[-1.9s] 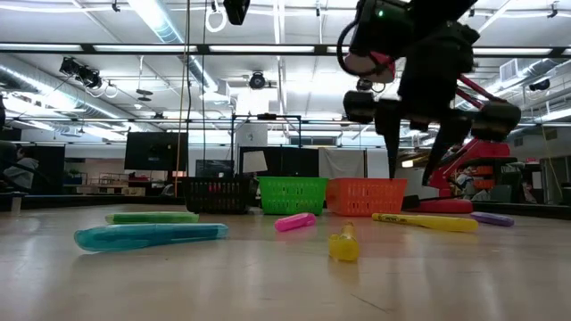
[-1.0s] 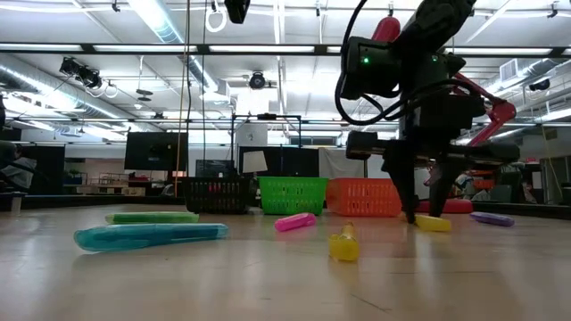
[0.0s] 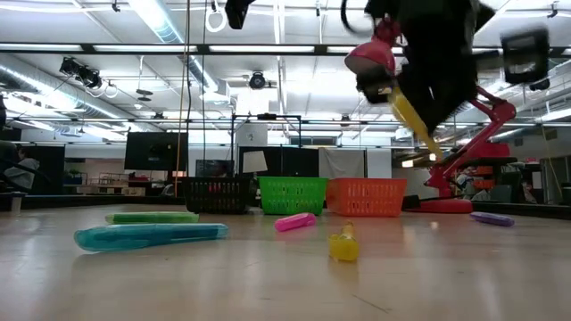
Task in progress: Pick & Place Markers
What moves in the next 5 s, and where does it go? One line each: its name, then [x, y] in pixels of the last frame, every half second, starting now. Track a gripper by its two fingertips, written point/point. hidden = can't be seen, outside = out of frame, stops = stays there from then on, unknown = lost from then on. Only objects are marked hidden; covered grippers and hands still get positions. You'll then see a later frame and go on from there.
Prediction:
yellow marker: [415, 120] [377, 9] hidden hidden hidden hidden hidden [262, 37] [250, 67] [231, 117] [222, 160]
robot's left gripper: outside outside outside outside outside outside outside outside [215, 82]/[217, 81] [198, 117]/[199, 117] [220, 157]/[221, 157]
robot's right gripper: [428, 134]/[425, 134] outside outside outside outside outside outside outside stops

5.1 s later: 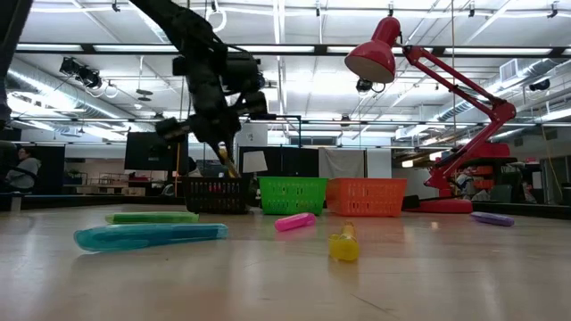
yellow marker: [344, 243] [344, 243] [344, 243] [344, 243] [344, 243] [344, 243] [344, 243] [344, 243] [344, 242] [342, 242] [335, 208]
robot's left gripper: [226, 160]/[227, 160] [226, 170]/[228, 170] [214, 174]/[238, 168] [217, 146]/[242, 135] [224, 103]/[242, 84] [220, 82]/[225, 57] [226, 18]/outside [212, 16]/outside [208, 22]/outside [205, 18]/outside [205, 20]/outside
robot's right gripper: outside outside outside outside outside outside [371, 15]/[323, 40] [397, 93]/[332, 115] [394, 213]/[330, 214] [386, 240]/[342, 235] [361, 236]/[358, 236]

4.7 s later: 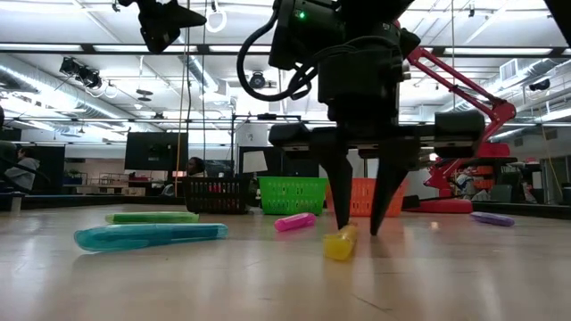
yellow marker: [342, 242] [331, 191] hidden hidden hidden hidden hidden hidden hidden [219, 55] [180, 92]
robot's left gripper: [205, 19]/outside [205, 20]/outside [213, 13]/outside [219, 2]/outside outside outside outside outside outside [228, 57]/[230, 56] [158, 99]/[160, 99]
robot's right gripper: [374, 239]/[348, 236] [371, 222]/[368, 222] [382, 64]/[380, 65] outside outside outside outside outside outside outside outside

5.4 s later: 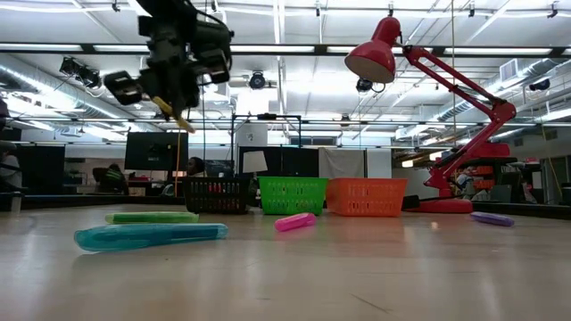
yellow marker: [173, 114] [212, 133] hidden hidden hidden hidden hidden hidden hidden hidden hidden
robot's left gripper: [169, 116]/[171, 116] [209, 133]/[211, 132] [201, 162]/[203, 162] [201, 174]/[211, 172] [229, 150]/[242, 144] [247, 84]/[249, 74] [203, 70]/[196, 58] [172, 116]/[157, 106] [150, 170]/[125, 164] [134, 227]/[110, 227] [128, 232]/[126, 232]

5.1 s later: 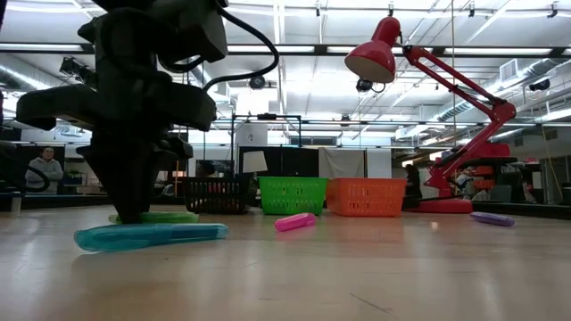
green marker: [153, 218] [217, 80] hidden hidden hidden hidden hidden hidden [373, 59] [363, 117] hidden
robot's left gripper: [130, 228]/[129, 228] [202, 94]/[201, 94] outside outside outside outside outside [272, 32]/[277, 15] stops
robot's right gripper: outside outside outside outside outside outside outside outside [373, 62]/[377, 64] [355, 123]/[358, 124] [342, 179]/[346, 179]

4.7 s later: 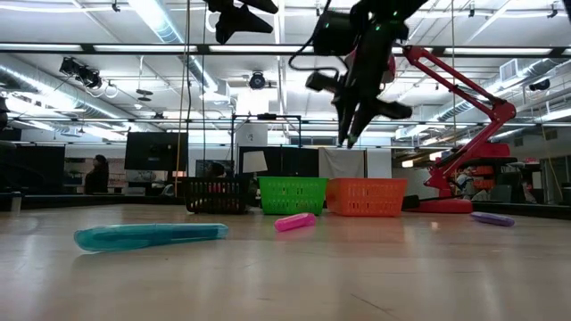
blue marker: [150, 235] [150, 235] [150, 235] [150, 235] [150, 235] [150, 235] [150, 235] [150, 235] [150, 235] [150, 221] [151, 185]
robot's left gripper: [272, 30]/[276, 13] [272, 30]/[276, 13] [273, 25]/[276, 7] [259, 37]/[263, 18] [251, 26]/[260, 3] [244, 10]/outside [229, 71]/[245, 50] [177, 155]/[195, 141] [153, 222]/[171, 214] [146, 248]/[161, 245] [147, 250]/[149, 250]
robot's right gripper: [341, 144]/[345, 145] [341, 194]/[344, 195] [334, 196]/[349, 198] [330, 153]/[344, 158] [333, 77]/[342, 89] [346, 35]/[349, 54] outside/[359, 13] outside/[363, 4] outside/[363, 2] outside outside

